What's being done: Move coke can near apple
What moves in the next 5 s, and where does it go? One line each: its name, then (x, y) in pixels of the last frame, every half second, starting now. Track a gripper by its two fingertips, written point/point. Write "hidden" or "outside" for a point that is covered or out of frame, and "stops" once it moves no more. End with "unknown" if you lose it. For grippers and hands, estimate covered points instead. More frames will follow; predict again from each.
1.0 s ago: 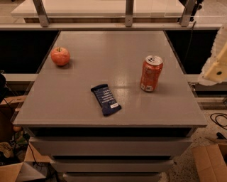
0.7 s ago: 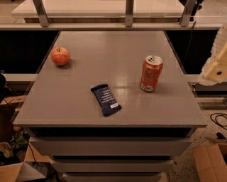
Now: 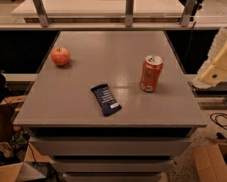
red coke can: (151, 74) (151, 74) (151, 74) (151, 74) (151, 74) (151, 74) (151, 74) (151, 74) (149, 74) (146, 71) (146, 60)
robot gripper: (197, 83)/(218, 0) (187, 89)/(203, 7) (175, 91)/(193, 26) (162, 92)/(184, 41) (150, 93)/(174, 52) (141, 91)/(168, 55) (137, 90)/(165, 60) (136, 87)/(159, 64) (137, 80)/(148, 67) (136, 74)/(143, 64) (136, 63)/(143, 53)

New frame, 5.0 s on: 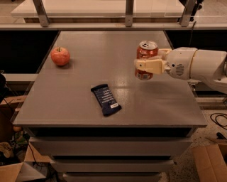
red coke can: (146, 60) (138, 60) (115, 57) (87, 58) (68, 56) (66, 52) (66, 51) (66, 50) (67, 49) (68, 50) (70, 52)
red apple: (60, 57) (60, 57) (60, 57) (60, 57) (60, 57) (57, 55) (56, 54) stops
robot gripper: (136, 63)/(143, 53) (129, 62)/(135, 53) (107, 61)/(111, 50) (79, 63)/(81, 52) (60, 60)/(62, 49) (58, 57)/(60, 46) (58, 55)/(60, 45) (58, 54)/(60, 44) (59, 53)/(61, 43) (60, 58)/(67, 39) (62, 62)/(74, 36)

